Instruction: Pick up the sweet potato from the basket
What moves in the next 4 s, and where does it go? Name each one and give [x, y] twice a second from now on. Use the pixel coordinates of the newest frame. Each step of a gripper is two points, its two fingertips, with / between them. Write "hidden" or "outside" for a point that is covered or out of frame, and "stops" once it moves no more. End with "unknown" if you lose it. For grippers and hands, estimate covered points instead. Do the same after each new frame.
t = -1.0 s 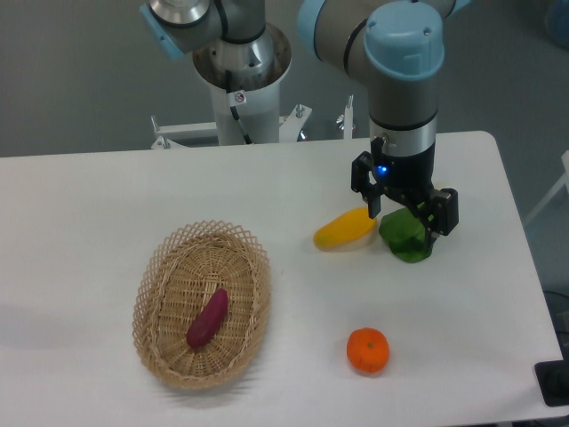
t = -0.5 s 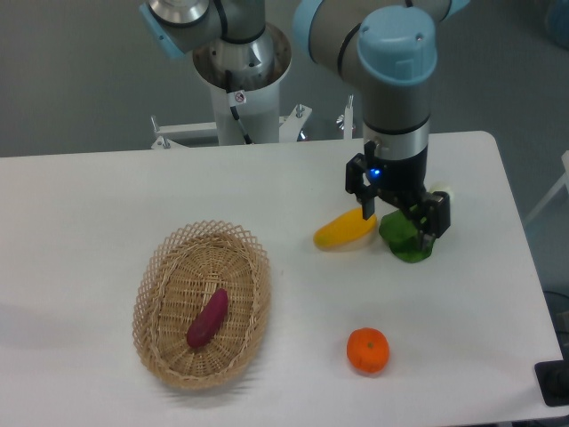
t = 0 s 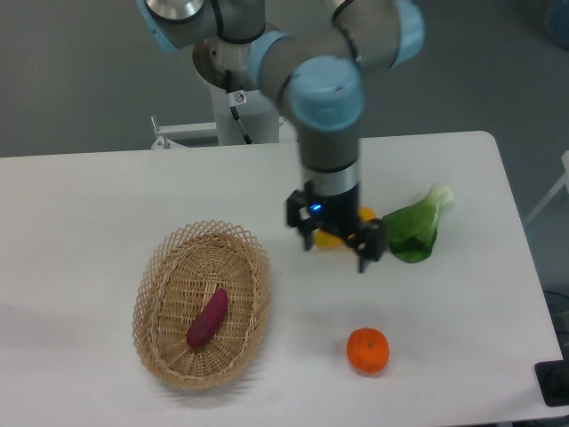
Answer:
purple sweet potato: [208, 318] [208, 318] [208, 318] [208, 318] [208, 319] [209, 319] [274, 306] [380, 271] [423, 251]
gripper: [360, 267]/[310, 248] [273, 274]/[225, 259] [239, 294]/[195, 278] [235, 307]/[193, 290] [229, 309]/[206, 300] [222, 308]/[214, 305] [281, 291]/[272, 287] [402, 257]/[392, 253] [446, 236]/[436, 232]

